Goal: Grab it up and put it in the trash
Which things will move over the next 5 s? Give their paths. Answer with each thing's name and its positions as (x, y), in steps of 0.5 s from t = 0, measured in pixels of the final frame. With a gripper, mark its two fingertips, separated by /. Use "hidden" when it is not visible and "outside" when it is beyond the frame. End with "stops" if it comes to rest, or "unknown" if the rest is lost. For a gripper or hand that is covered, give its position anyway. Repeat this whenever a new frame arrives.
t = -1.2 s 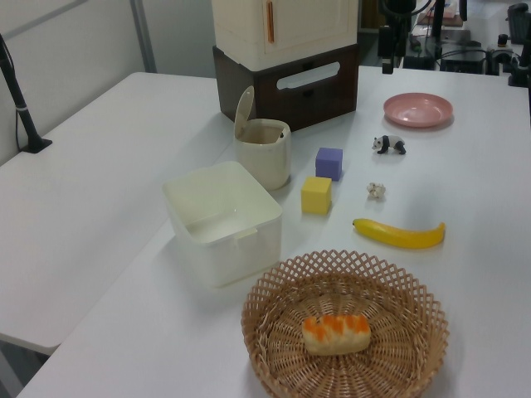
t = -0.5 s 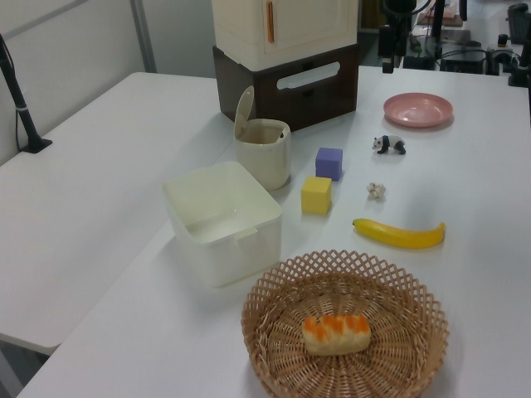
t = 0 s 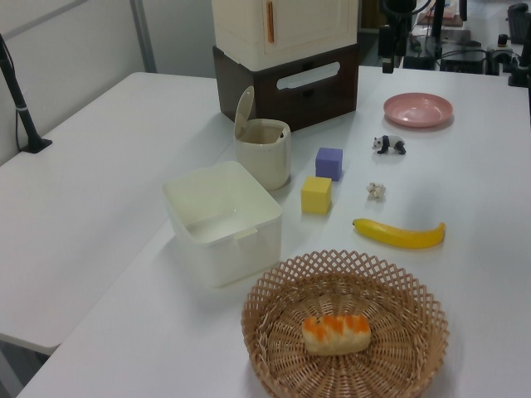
crumpled white paper ball: (376, 191) (376, 191) (376, 191) (376, 191) (376, 191) (376, 191) (376, 191) (376, 191) (376, 191) (377, 194) (361, 172)
gripper: (400, 57)/(388, 73) (401, 57)/(389, 73) (401, 56)/(389, 72) (401, 56)/(389, 72) (401, 56)/(389, 72) (399, 66)/(387, 80) (386, 102)/(375, 118) (376, 163)/(366, 181) (377, 183)/(369, 203) (375, 191)/(371, 201) (360, 175)/(357, 181)

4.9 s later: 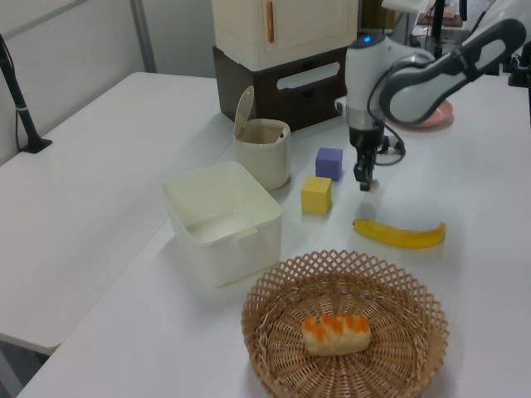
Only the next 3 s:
crumpled white paper ball: (371, 184) (336, 140) (290, 112) (263, 133) hidden hidden hidden
gripper: (369, 186)/(366, 192) (334, 139)/(330, 145) (287, 106)/(282, 111) (263, 107)/(256, 117) (271, 108)/(260, 123) (327, 97)/(316, 116) (382, 78)/(370, 96)

